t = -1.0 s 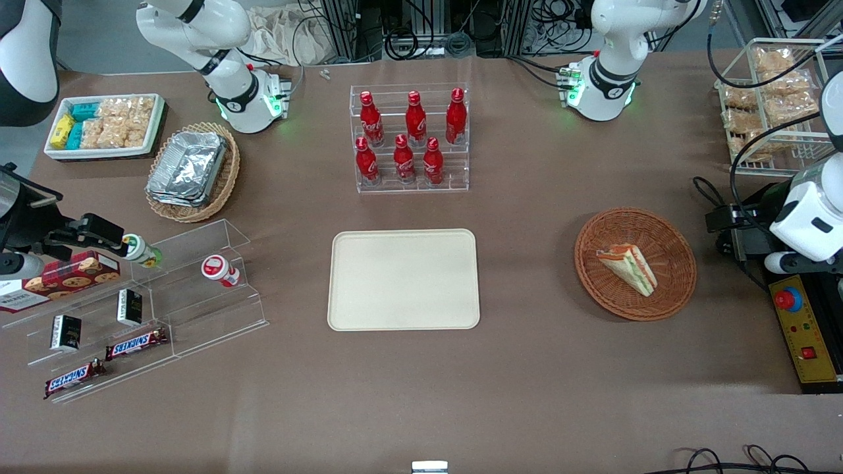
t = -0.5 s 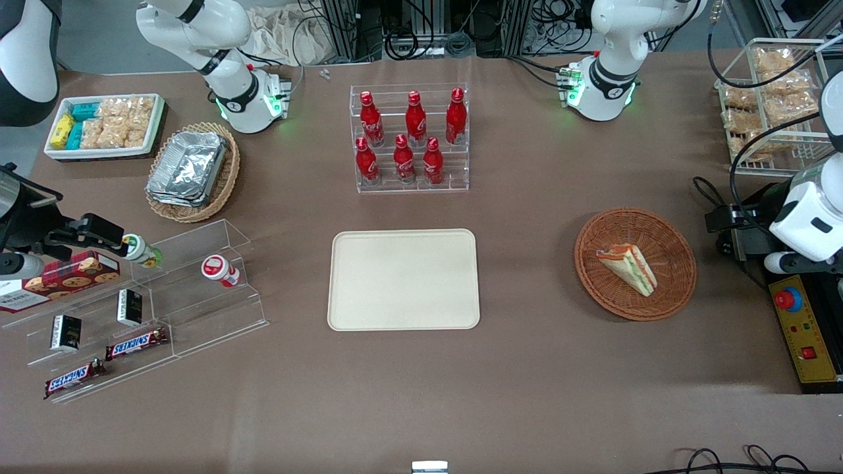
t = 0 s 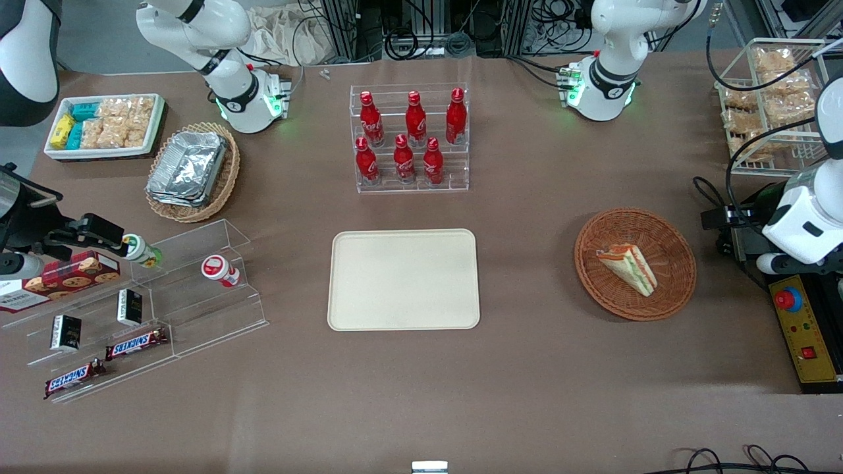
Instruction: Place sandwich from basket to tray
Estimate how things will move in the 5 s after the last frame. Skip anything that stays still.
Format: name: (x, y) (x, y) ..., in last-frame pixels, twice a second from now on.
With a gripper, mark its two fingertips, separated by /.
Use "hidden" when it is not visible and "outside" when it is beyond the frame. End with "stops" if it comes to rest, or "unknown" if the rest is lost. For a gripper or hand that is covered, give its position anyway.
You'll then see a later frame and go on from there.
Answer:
wrapped triangular sandwich: (630, 267) (630, 267) (630, 267) (630, 267) (630, 267) (630, 267) (630, 266) (628, 254) (581, 244) (521, 249) (480, 260)
gripper: (705, 226)/(756, 222) (687, 231)/(735, 224) (655, 242)/(695, 231) (631, 253)/(665, 239) (616, 258)/(647, 243) (617, 263)/(643, 248) (624, 260)/(632, 255) (627, 245)/(631, 242) (578, 227)/(584, 225) (517, 222)/(524, 222) (471, 239)/(477, 240)

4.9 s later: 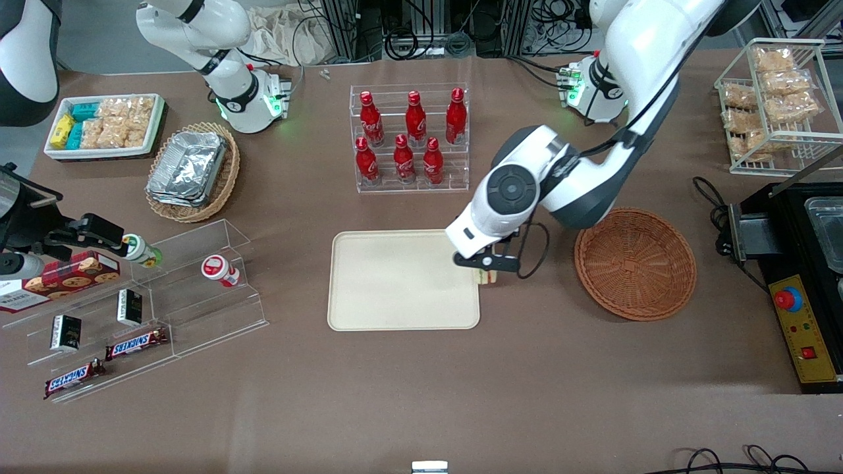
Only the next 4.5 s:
wrapped triangular sandwich: (483, 258) (470, 267) (460, 270) (455, 269) stops
gripper: (479, 235)/(485, 236) (462, 249)/(467, 250) (458, 256)/(464, 257) (447, 253)/(460, 255) (469, 252)/(507, 256) (539, 247)/(582, 256) (635, 237)/(684, 250) (700, 229)/(757, 235) (711, 228)/(768, 232) (712, 230)/(769, 231)

